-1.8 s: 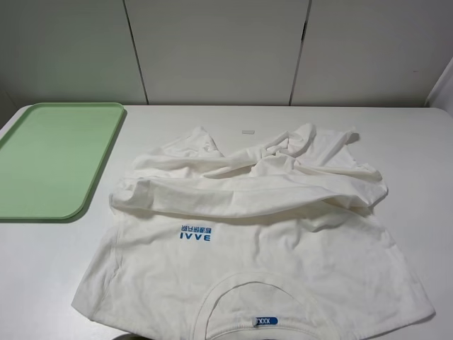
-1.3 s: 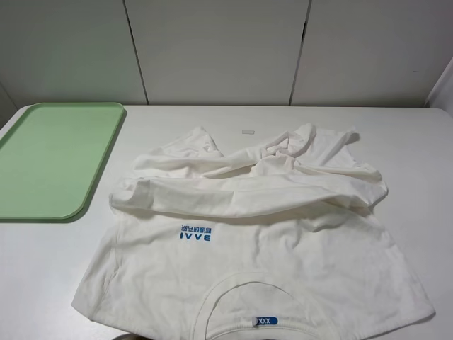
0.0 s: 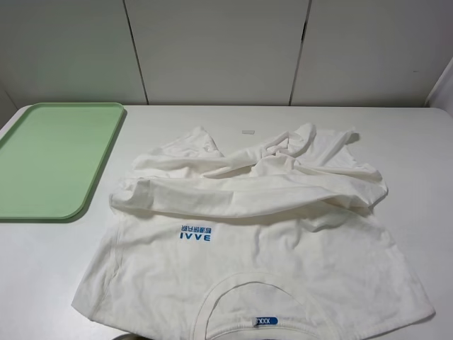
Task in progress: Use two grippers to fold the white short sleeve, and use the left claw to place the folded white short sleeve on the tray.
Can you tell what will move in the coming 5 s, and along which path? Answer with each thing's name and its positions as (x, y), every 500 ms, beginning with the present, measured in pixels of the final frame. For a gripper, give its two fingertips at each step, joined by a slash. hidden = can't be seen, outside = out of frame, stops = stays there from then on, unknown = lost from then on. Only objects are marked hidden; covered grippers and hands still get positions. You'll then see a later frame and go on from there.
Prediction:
left gripper: outside outside outside outside (45, 198)/(15, 160) (74, 192)/(46, 165) (101, 185)/(75, 167) (107, 180)/(81, 163) (108, 176)/(82, 160) (112, 180)/(88, 164) (125, 190)/(107, 175)
right gripper: outside outside outside outside (372, 186)/(419, 137) (361, 198)/(392, 160) (347, 209)/(364, 180) (335, 212)/(352, 183) (333, 205)/(346, 185) (339, 197)/(343, 190) (340, 200)/(343, 194)

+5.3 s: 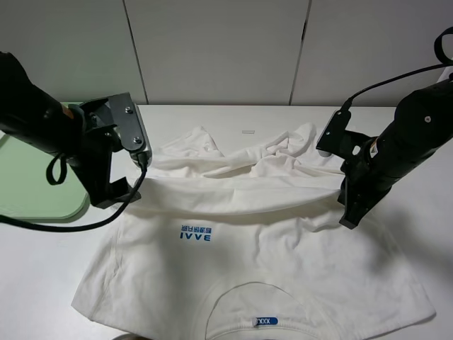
white short-sleeve shirt: (252, 242) (252, 242) (252, 242) (251, 239) (246, 209) (234, 121) (224, 130) (216, 207) (220, 202) (224, 198) (226, 199)
left gripper: (137, 196)/(122, 181) (144, 215)/(133, 195) (143, 201)/(138, 195) (136, 174)/(132, 171) (114, 128)/(111, 123) (64, 48)/(63, 40) outside (73, 126)/(71, 119) (81, 134)/(79, 127) (88, 142)/(87, 136) (91, 160)/(90, 154)
right gripper: (340, 200)/(343, 194) (337, 196)/(340, 191) (335, 195)/(339, 190) (342, 172)/(345, 167) (366, 131)/(368, 125) (423, 59)/(423, 52) outside (349, 101)/(352, 95) (346, 111)/(348, 106) (343, 121)/(345, 116) (345, 137)/(347, 132)

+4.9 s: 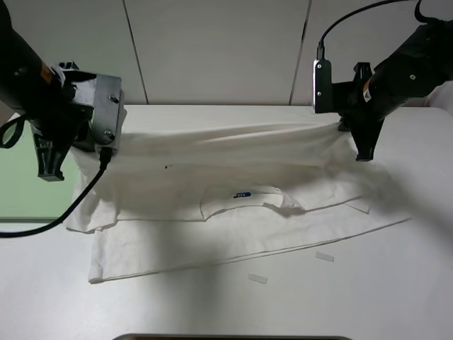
white short-sleeve shirt: (226, 194) (227, 213) (232, 216) (231, 218) (223, 222) (219, 225) stops
left gripper: (94, 149)/(93, 143) (82, 195)/(81, 188) (69, 226)/(69, 219) (68, 233)/(66, 222) (72, 241)/(65, 212) (55, 228)/(46, 192) (9, 188)/(6, 161) outside outside outside outside
right gripper: (340, 129)/(343, 124) (359, 163)/(360, 157) (365, 189)/(366, 183) (369, 197)/(369, 188) (383, 204)/(375, 184) (383, 188)/(381, 165) (365, 141)/(387, 125) (389, 93)/(423, 80) (412, 72)/(449, 59) stops

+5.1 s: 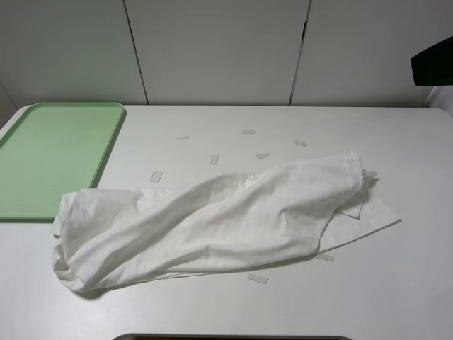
white short-sleeve shirt: (219, 225) (219, 225) (219, 225) (219, 225) (219, 225) (219, 225) (219, 225) (218, 225) (217, 225) (216, 224) (203, 225)
right gripper: (413, 72)/(452, 59) (407, 95)/(449, 79) (390, 156)/(432, 123) (367, 193)/(406, 153) (337, 165)/(378, 146) (324, 160)/(364, 154) (328, 176)/(364, 172) (329, 180)/(353, 177) (333, 179)/(339, 178) (322, 165)/(328, 163) (292, 167)/(298, 165)

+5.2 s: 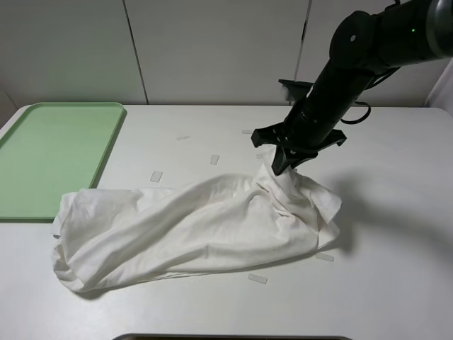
white short-sleeve shirt: (195, 227) (184, 229) (179, 230) (174, 230) stops
right gripper: (276, 172)/(282, 170) (246, 184)/(252, 182) (230, 189)/(237, 187) (214, 194)/(221, 191) (199, 193)/(216, 187) (181, 198)/(214, 186) (188, 212)/(212, 202) (242, 188)/(258, 196) (229, 208)/(240, 206) (236, 206)/(248, 204) (243, 206)/(255, 205)

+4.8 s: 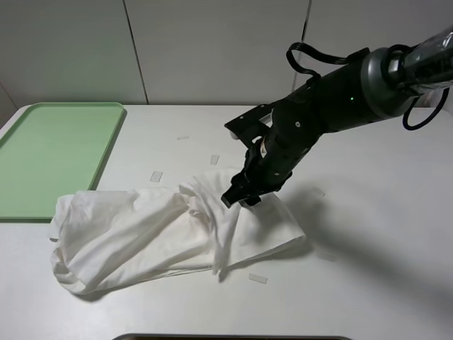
right gripper: (241, 205)/(253, 203) (247, 209)/(259, 209) (258, 132)/(275, 133) (342, 110)/(368, 106) outside outside outside outside outside outside outside

